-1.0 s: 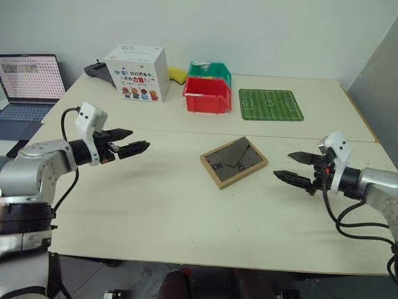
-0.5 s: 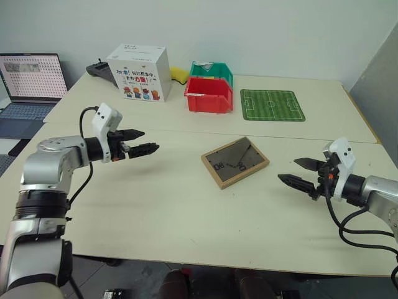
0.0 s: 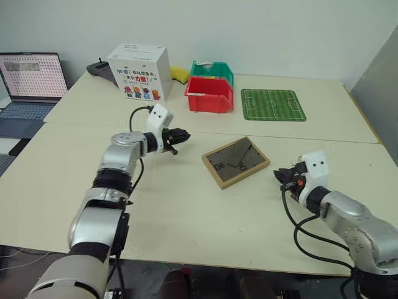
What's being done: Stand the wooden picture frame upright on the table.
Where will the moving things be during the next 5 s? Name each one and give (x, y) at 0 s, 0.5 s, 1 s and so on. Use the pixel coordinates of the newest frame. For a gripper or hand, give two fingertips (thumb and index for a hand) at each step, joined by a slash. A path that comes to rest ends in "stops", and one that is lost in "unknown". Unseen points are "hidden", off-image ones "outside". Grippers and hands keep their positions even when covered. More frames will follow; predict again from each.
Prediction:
wooden picture frame: (235, 163) (232, 161) (228, 161) (225, 167) (222, 173) (217, 174) (206, 184) (201, 188) (201, 188) (194, 185) (190, 182)
left gripper: (190, 135)/(187, 131) (204, 149)/(202, 146) (205, 162)/(204, 159) (201, 165)/(199, 163) (196, 169)/(195, 166) (195, 179)/(194, 177) (183, 189)/(182, 188) (167, 197)/(166, 195) (172, 200)/(167, 203) (191, 196)/(183, 202) (196, 196)/(190, 202)
right gripper: (274, 172)/(279, 169) (257, 169)/(259, 166) (247, 169)/(249, 167) (247, 172)/(249, 170) (247, 175)/(249, 173) (239, 174)/(240, 172) (226, 178)/(228, 176) (230, 180)/(231, 178) (223, 184)/(224, 183) (216, 188)/(217, 186) (217, 187)/(218, 185)

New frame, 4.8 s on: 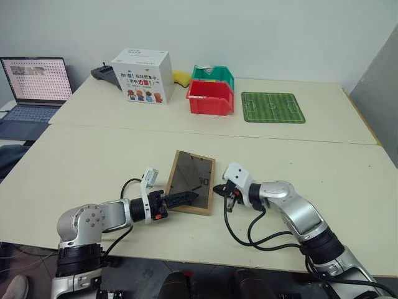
wooden picture frame: (191, 183) (189, 179) (192, 146) (192, 144) (195, 145) (199, 149) (202, 152) (206, 155) (208, 156) (210, 146) (204, 149)
left gripper: (198, 195)/(190, 201) (193, 199)/(191, 203) (196, 168)/(194, 172) (197, 167)/(195, 171) (200, 169)/(197, 174) (203, 174)/(200, 179) (206, 176)/(203, 180) (208, 178)/(205, 182) (211, 178)/(208, 184) (180, 160)/(173, 168) (172, 168)/(153, 159)
right gripper: (213, 189)/(214, 188) (224, 183)/(225, 181) (223, 148)/(228, 140) (195, 146)/(207, 134) (190, 149)/(203, 134) (207, 155)/(213, 140) (211, 147)/(215, 145) (215, 139)/(217, 151) (217, 137)/(219, 153) (221, 134)/(219, 151) (208, 159)/(212, 158)
human hand: outside (30, 123)/(45, 113) (2, 116)/(11, 113) (1, 113)/(8, 109) outside outside outside outside outside outside outside

